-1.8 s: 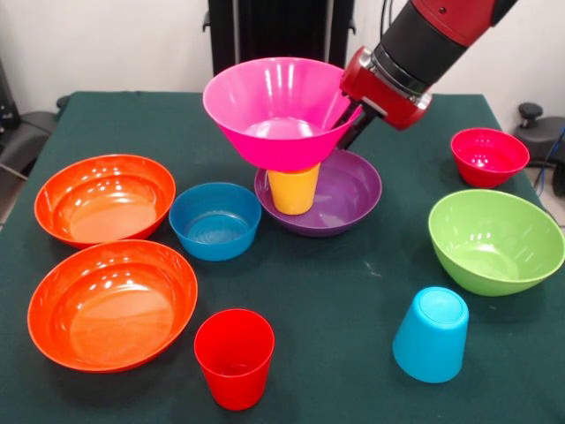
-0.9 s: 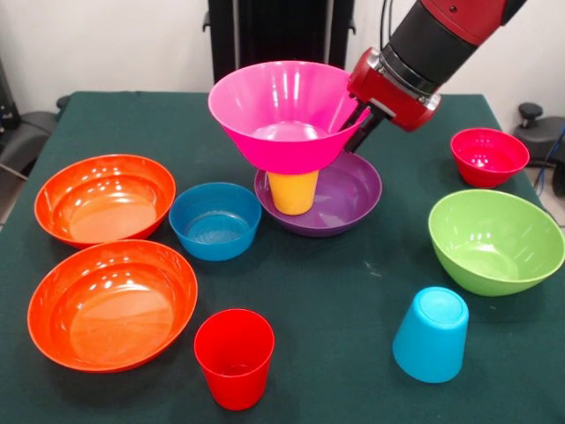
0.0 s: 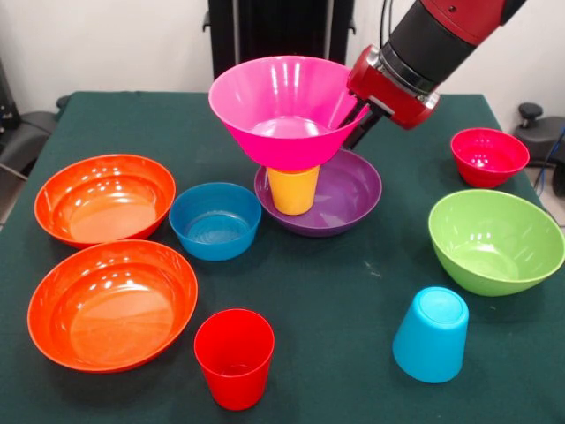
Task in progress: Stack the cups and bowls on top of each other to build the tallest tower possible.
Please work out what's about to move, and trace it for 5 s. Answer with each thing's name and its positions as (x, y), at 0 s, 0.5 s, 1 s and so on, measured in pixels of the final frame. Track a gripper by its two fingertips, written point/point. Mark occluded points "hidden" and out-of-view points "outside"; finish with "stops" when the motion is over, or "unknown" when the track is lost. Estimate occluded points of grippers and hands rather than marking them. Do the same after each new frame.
large pink bowl: (290, 112) (290, 111) (290, 111) (290, 111) (287, 111) (308, 110) (323, 111) (309, 108) (268, 98) (229, 105) (210, 175)
yellow cup: (293, 178) (293, 178) (293, 178) (293, 178) (292, 174) (295, 170) (297, 167) (292, 170) (281, 171) (275, 172) (299, 174)
shallow purple bowl: (318, 192) (318, 192) (318, 192) (318, 192) (318, 192) (318, 192) (318, 192) (314, 190) (309, 187) stops
gripper: (342, 146)/(342, 146) (342, 145)/(342, 145) (342, 145)/(342, 145) (342, 146)/(342, 146) (348, 150)/(335, 141) (354, 155)/(329, 137) (354, 155)/(328, 137) (340, 155)/(315, 137) (301, 168)/(275, 150) (281, 171)/(256, 153) (288, 174)/(262, 156)

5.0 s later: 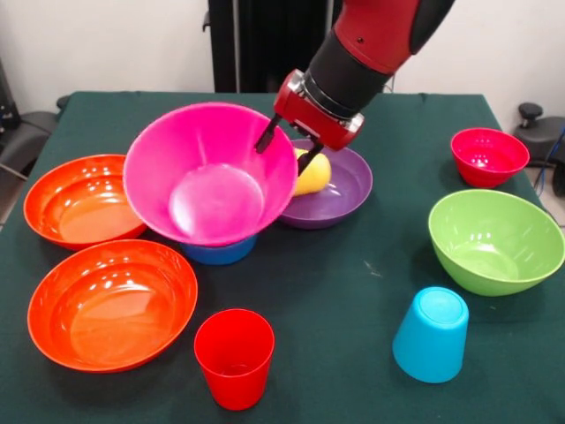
yellow cup: (298, 172) (306, 185) (317, 191) (321, 194) stops
gripper: (288, 174)/(262, 156) (297, 174)/(271, 156) (303, 158)/(276, 141) (299, 156)/(272, 140) (279, 180)/(251, 165) (280, 170)/(252, 156) (285, 155)/(257, 141) (315, 130)/(286, 117) (351, 124)/(322, 113) (363, 125)/(335, 114) (376, 133)/(347, 124)

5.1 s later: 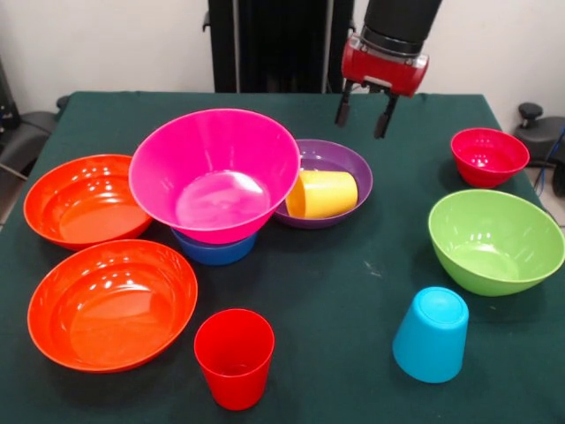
gripper: (375, 136)/(347, 127) (371, 147)/(343, 139) (369, 148)/(341, 142) (368, 147)/(341, 142) (368, 153)/(342, 150) (378, 166)/(352, 163) (374, 170)/(347, 168) (370, 175)/(344, 173) (367, 175)/(341, 173) (362, 170)/(337, 168) (353, 174)/(328, 172)

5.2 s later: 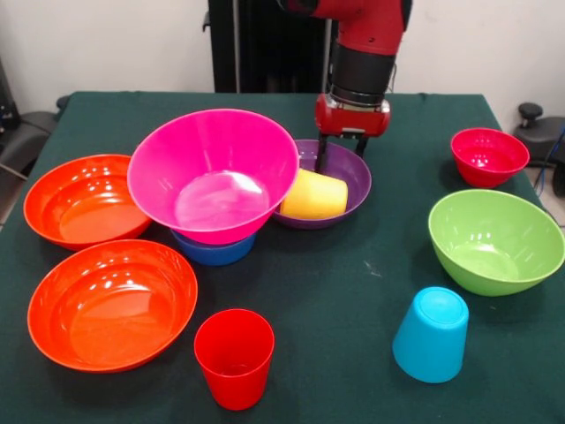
large pink bowl: (213, 176) (202, 179) stops
yellow cup: (313, 193) (299, 193) (303, 183) (323, 156) (338, 140) (333, 97) (315, 50) (302, 48) (245, 59) (210, 75) (221, 102)
shallow purple bowl: (309, 184) (299, 183) (305, 179) (331, 163) (350, 141) (343, 104) (327, 58) (315, 57) (258, 72) (221, 88) (231, 113)
small blue bowl: (214, 226) (200, 229) stops
gripper: (351, 176)/(327, 174) (336, 177)/(331, 176) (340, 170)/(339, 170) (379, 164)/(379, 164) (403, 144)/(403, 144) (399, 115)/(399, 115) (379, 72)/(379, 72) (380, 63)/(380, 63) (323, 82)/(323, 82) (281, 100)/(281, 100) (294, 119)/(294, 119)

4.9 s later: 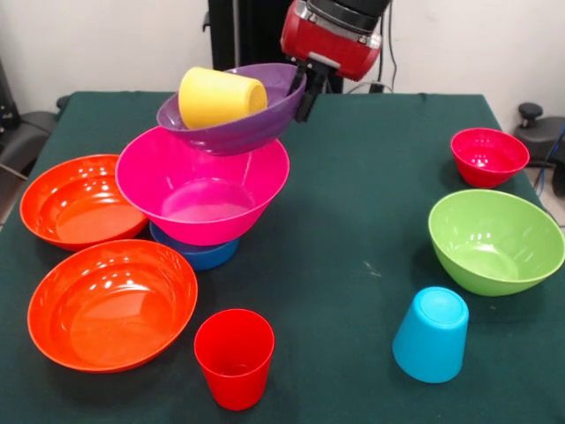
yellow cup: (222, 98) (219, 118) (213, 132) (217, 148) (213, 143) (207, 144) (209, 175) (206, 190) stops
shallow purple bowl: (232, 109) (228, 130) (221, 143) (227, 155) (222, 153) (217, 153) (213, 171) (209, 178) stops
gripper: (292, 116)/(292, 116) (294, 136)/(294, 136) (285, 150)/(285, 150) (290, 160)/(290, 160) (285, 159)/(285, 159) (281, 158)/(281, 158) (280, 158)/(278, 157) (286, 160)/(254, 151) (273, 158)/(241, 148) (222, 144)/(187, 135) (146, 95)/(107, 90)

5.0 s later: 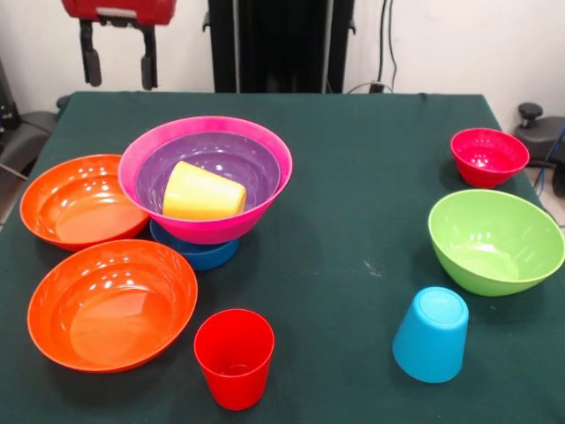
gripper: (146, 91)/(106, 87) (180, 87)/(137, 96) (228, 93)/(204, 108) (214, 67)/(214, 85) (176, 61)/(177, 79) (122, 72)/(118, 90) (88, 90)/(83, 107) (75, 133)/(76, 149) (67, 156)/(72, 170) (65, 161)/(71, 177) (71, 165)/(79, 182)

